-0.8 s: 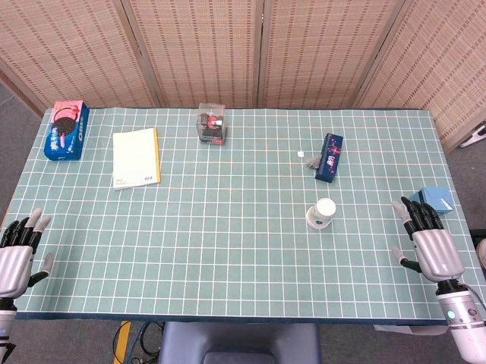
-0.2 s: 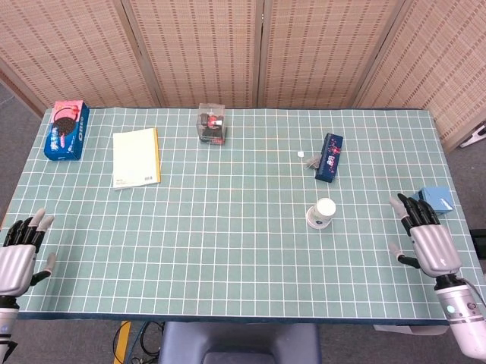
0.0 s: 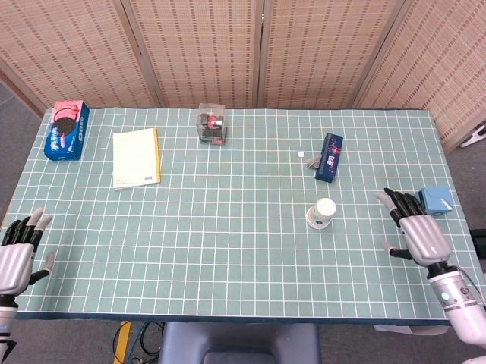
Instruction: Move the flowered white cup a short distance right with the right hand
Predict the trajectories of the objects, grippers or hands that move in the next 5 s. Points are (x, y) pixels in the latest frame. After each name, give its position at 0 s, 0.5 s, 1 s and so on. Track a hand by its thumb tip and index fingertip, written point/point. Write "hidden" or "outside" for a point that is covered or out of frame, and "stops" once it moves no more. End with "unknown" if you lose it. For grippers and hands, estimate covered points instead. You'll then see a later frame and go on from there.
flowered white paper cup: (321, 212) (321, 212) (321, 212) (321, 212) (321, 212) (321, 212) (321, 212) (320, 210) (319, 207) (321, 203) (340, 200)
right robot hand: (383, 242)/(377, 195) (355, 225)/(342, 179) (349, 226)/(335, 185) (344, 226)/(330, 187) (339, 225)/(326, 188) (334, 224)/(322, 190) (332, 221)/(322, 195) (330, 217)/(321, 194) (330, 213)/(320, 191) (333, 211)/(323, 187) (352, 208)/(342, 183)

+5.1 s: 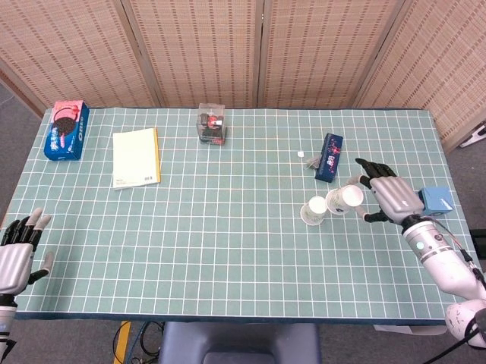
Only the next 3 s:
flowered white paper cup: (344, 199) (358, 202) (354, 207) (348, 210) stops
right robot hand: (356, 208)/(346, 183) (371, 210)/(361, 185) (365, 213)/(357, 190) (358, 215)/(351, 192) (355, 218)/(346, 187) (363, 225)/(353, 180) (376, 230)/(368, 180)

